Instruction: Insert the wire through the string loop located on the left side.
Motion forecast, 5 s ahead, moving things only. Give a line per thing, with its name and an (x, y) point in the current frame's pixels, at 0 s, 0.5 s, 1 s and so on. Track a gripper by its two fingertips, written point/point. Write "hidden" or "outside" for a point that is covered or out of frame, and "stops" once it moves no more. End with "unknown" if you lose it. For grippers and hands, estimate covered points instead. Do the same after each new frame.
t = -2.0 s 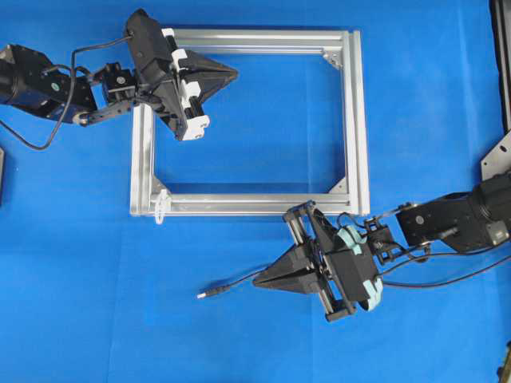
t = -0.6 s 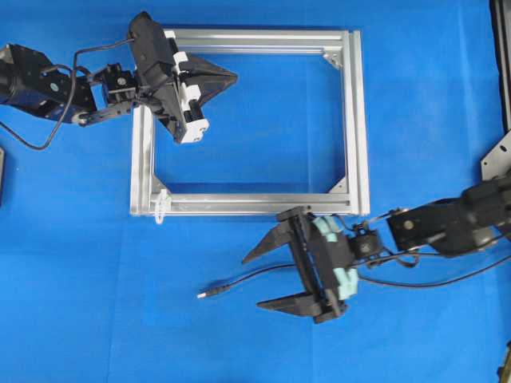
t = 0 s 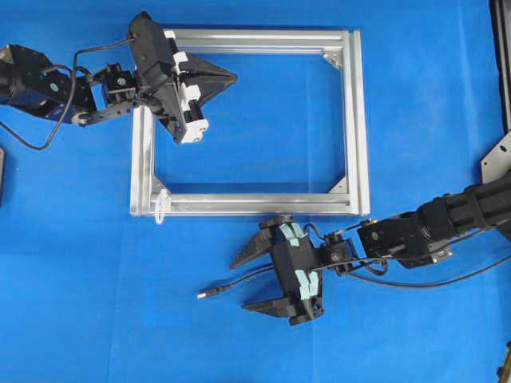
black wire with USB plug: (354, 276) (354, 284) (354, 283) (354, 281) (354, 280) (354, 280) (354, 280) (354, 275) (356, 251) (354, 233) (341, 236)
robot's right gripper: (242, 314)/(232, 267) (237, 290)/(236, 289) (237, 290)/(237, 289) (237, 288)/(237, 287) (238, 287)/(238, 287) (238, 288)/(238, 287) (238, 288)/(238, 287) (240, 287)/(239, 286) (249, 219)/(249, 218) (248, 208)/(248, 207) (215, 210)/(215, 210)

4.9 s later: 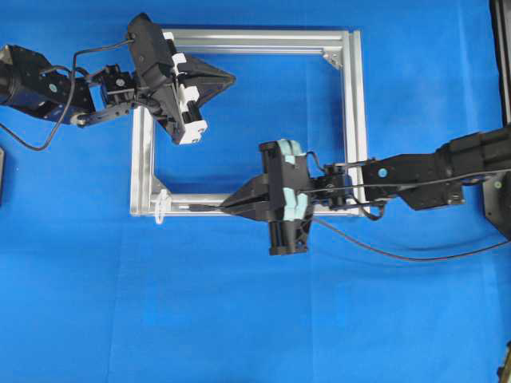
black wire with USB plug: (343, 235) (334, 241) (334, 240) (334, 240) (334, 240) (334, 240) (334, 240) (329, 240) (317, 239) stops
robot's left gripper: (229, 84)/(230, 87) (228, 84)/(229, 87) (228, 84)/(229, 87) (228, 84)/(230, 87) (228, 84)/(229, 87) (228, 84)/(230, 87) (229, 84)/(230, 87) (228, 84)/(229, 87) (228, 84)/(229, 87) (228, 85)/(229, 88) (170, 92)/(171, 95)
robot's right gripper: (222, 210)/(222, 209) (204, 212)/(204, 211) (203, 210)/(203, 209) (203, 210)/(203, 209) (203, 210)/(203, 209) (203, 210)/(203, 209) (203, 210)/(203, 209) (197, 210)/(197, 210) (167, 206)/(167, 205) stops

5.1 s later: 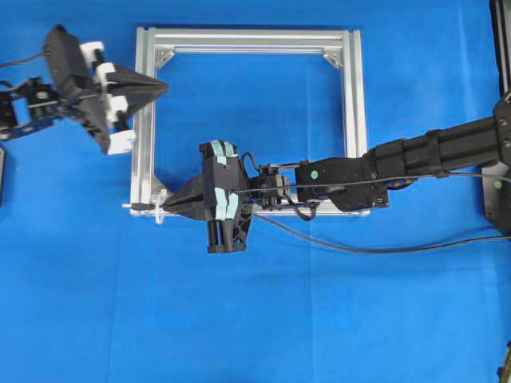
robot's left gripper: (157, 91)/(158, 94) (136, 96)/(137, 99) (125, 183)/(125, 186) (124, 202)/(123, 205) (129, 178)/(117, 233) (135, 184)/(125, 236) (135, 185)/(125, 236) (136, 185)/(126, 237) (137, 193)/(130, 229) (135, 207)/(134, 215) (135, 207)/(133, 215)

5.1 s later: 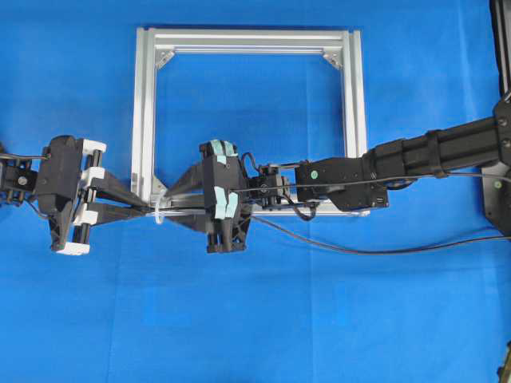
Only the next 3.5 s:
black wire with USB plug: (315, 242) (308, 243) (296, 246) (280, 246) (268, 245) (272, 244) (277, 242) (279, 242)
robot's left gripper: (135, 207)/(133, 215) (133, 207)/(131, 215) (94, 205)/(93, 213) (64, 194)/(63, 202) (38, 187)/(36, 196) (36, 191)/(35, 200) (41, 174)/(31, 218) (50, 169)/(38, 220)
robot's right gripper: (163, 220)/(164, 190) (163, 230)/(166, 178) (164, 230)/(167, 179) (165, 232)/(168, 180) (165, 234)/(169, 183) (166, 235)/(169, 183) (165, 235)/(169, 183) (161, 232)/(164, 178)

